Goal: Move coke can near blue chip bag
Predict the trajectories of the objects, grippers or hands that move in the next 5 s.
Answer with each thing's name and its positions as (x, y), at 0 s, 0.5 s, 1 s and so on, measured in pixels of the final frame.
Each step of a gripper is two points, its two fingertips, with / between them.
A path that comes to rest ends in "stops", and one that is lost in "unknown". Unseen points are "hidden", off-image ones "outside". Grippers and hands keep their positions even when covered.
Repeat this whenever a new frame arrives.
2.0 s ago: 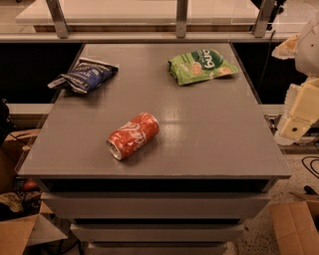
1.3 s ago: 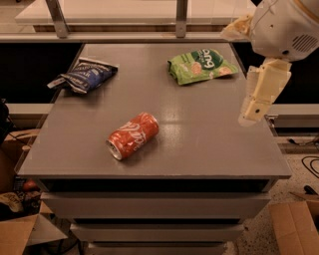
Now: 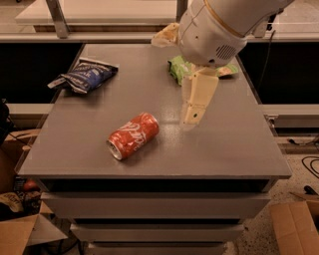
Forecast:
red coke can: (133, 136) (133, 136) (133, 136) (133, 136) (133, 136) (132, 135) (129, 134) (129, 130) (132, 119) (134, 107) (132, 98)
robot gripper: (186, 128)/(153, 43) (161, 133)/(121, 54) (146, 141)/(103, 70) (140, 150)/(96, 87) (142, 161)/(98, 103) (133, 161)/(102, 119) (127, 157)/(104, 127) (125, 153)/(107, 127) (129, 140)/(110, 115) (130, 127)/(112, 102) (128, 118)/(112, 93)

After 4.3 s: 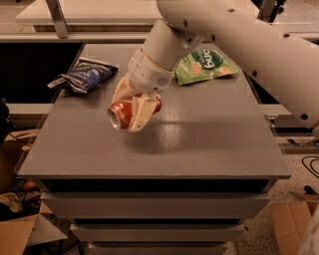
red coke can: (135, 110) (133, 101) (131, 93) (134, 84) (136, 76) (131, 73) (127, 70) (122, 71) (119, 72) (120, 72) (125, 74)
robot gripper: (131, 130)/(112, 105) (129, 121)/(112, 96) (126, 112)/(112, 88) (127, 102)/(117, 77) (127, 93)/(121, 68) (122, 89)/(119, 66) (117, 85)/(117, 63) (112, 86)/(113, 64) (109, 86)/(110, 65) (108, 88)/(110, 62) (109, 94)/(113, 54)

